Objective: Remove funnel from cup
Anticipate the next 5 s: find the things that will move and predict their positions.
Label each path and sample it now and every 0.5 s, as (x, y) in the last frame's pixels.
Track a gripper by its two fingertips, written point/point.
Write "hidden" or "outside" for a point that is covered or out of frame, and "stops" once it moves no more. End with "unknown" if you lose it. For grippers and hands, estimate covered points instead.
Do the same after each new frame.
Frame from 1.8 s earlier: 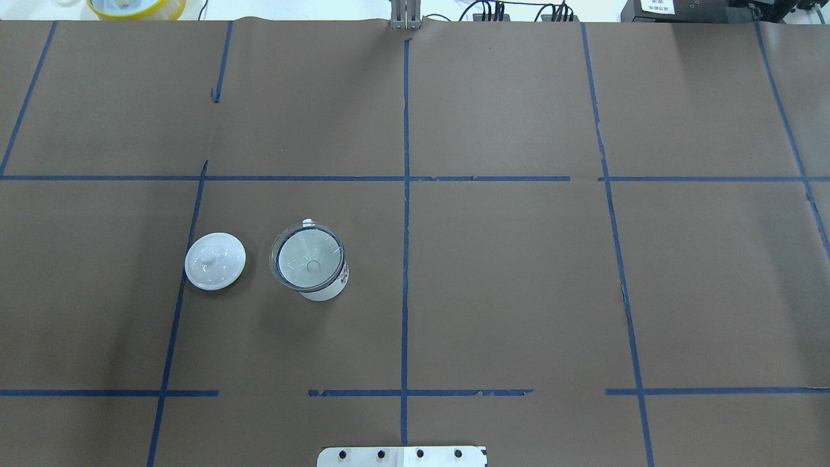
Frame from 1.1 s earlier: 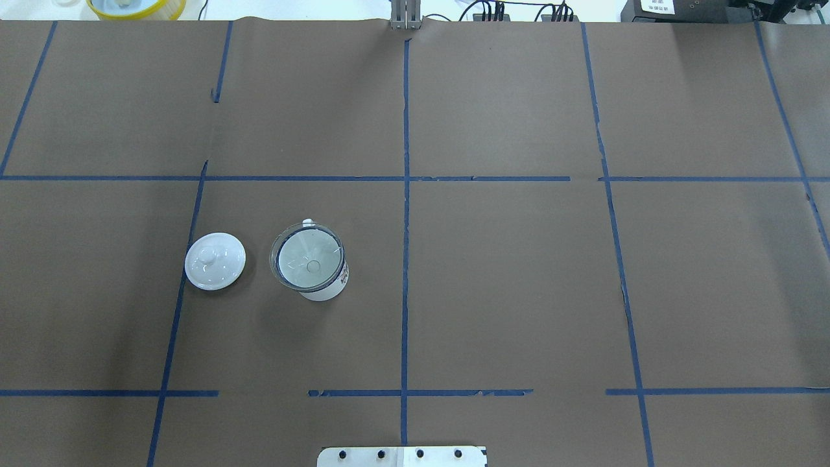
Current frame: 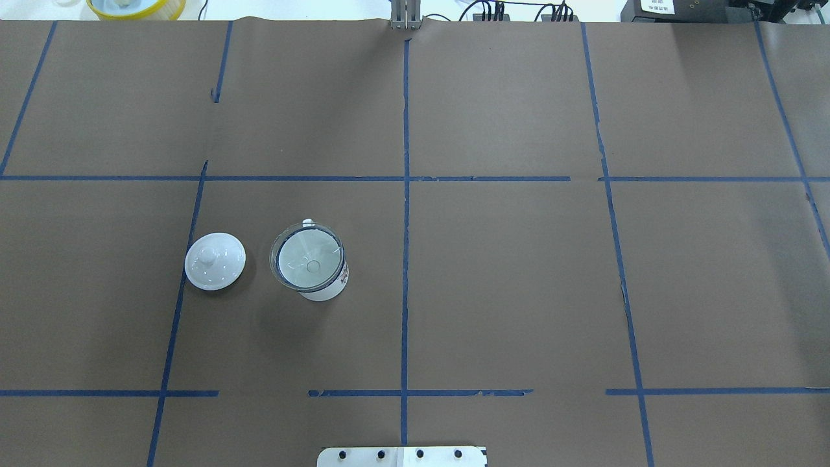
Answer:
clear glass funnel: (307, 258) (307, 258) (307, 258) (307, 258) (307, 258) (307, 258) (307, 258) (307, 258) (306, 258) (294, 258) (281, 257)
robot's left gripper: outside (6, 75)/(69, 80) (145, 127)/(206, 125) (232, 188)/(291, 183) (292, 242)/(350, 234) (313, 263)/(366, 258) (323, 271)/(358, 269) (327, 268)/(355, 266) (329, 263)/(353, 262) (338, 261)/(347, 261) (324, 258)/(326, 258)

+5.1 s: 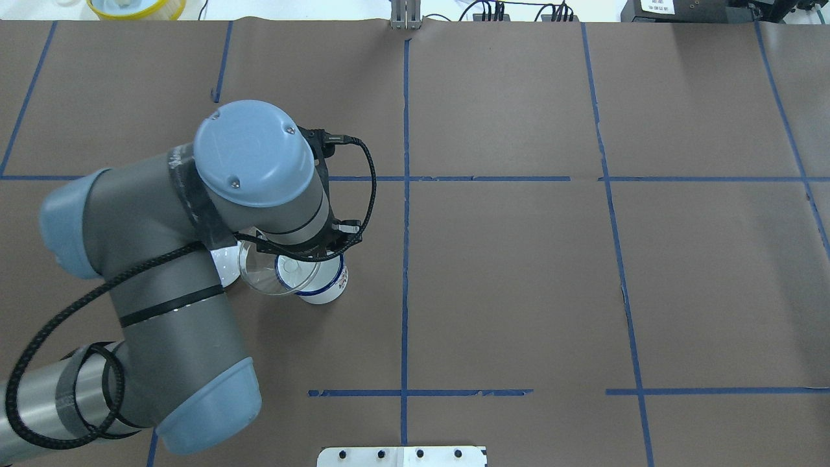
clear glass funnel: (279, 257) (257, 198) (263, 148) (264, 124) (266, 123) (269, 129) (266, 129) (260, 129) stops
robot's left gripper: (319, 251)/(321, 251) (287, 185)/(290, 184) (298, 123)/(301, 122) (286, 91)/(287, 90) (274, 83)/(275, 81) (280, 105)/(280, 103) (274, 103)/(275, 101) (266, 105)/(266, 103) (263, 112)/(266, 102) (258, 126)/(275, 89) (240, 142)/(268, 108)

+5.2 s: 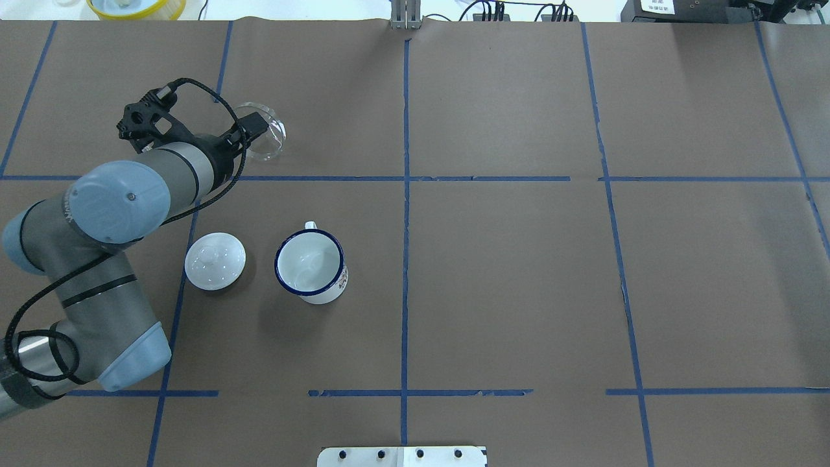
robot's left gripper: (225, 159)/(261, 127) (213, 202)/(262, 188) (187, 235)/(237, 234) (182, 244)/(231, 244) (186, 245)/(229, 245) (188, 246)/(226, 245) (187, 247)/(223, 247) (190, 256)/(224, 255) (194, 256)/(226, 256) (198, 256)/(224, 255) (196, 254)/(215, 253)

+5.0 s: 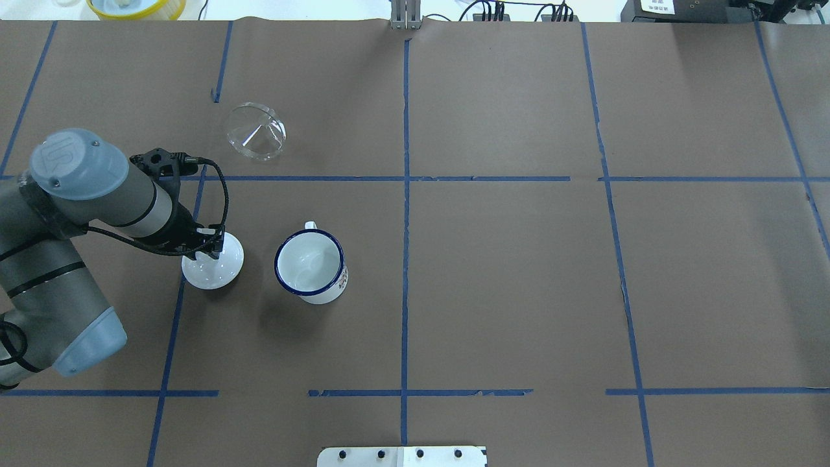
white round lid: (211, 259) (224, 245) (241, 232) (296, 244) (306, 253) (306, 256) (307, 259) stops
robot's left gripper: (197, 254)/(216, 254) (166, 218)/(188, 215) (225, 226)/(248, 219) (285, 238)/(306, 232) (292, 247)/(313, 241) (293, 250)/(313, 245) (294, 255)/(315, 249) (292, 256)/(313, 251) (292, 257)/(313, 252) (277, 258)/(327, 245) (277, 257)/(333, 243)

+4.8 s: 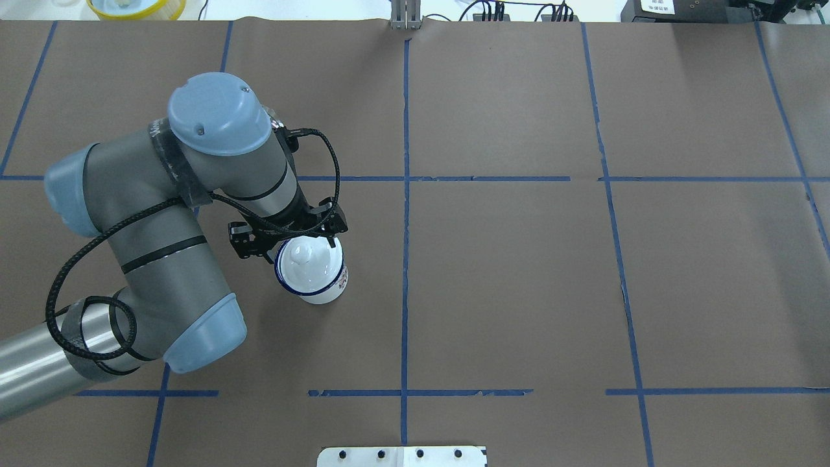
robot's left gripper: (275, 257)/(330, 243) (287, 253)/(344, 238) (312, 244)/(366, 228) (323, 242)/(375, 227) (330, 244)/(381, 228) (333, 251)/(384, 236) (324, 235)/(377, 218) (233, 156)/(288, 142) (74, 99)/(131, 105) outside outside

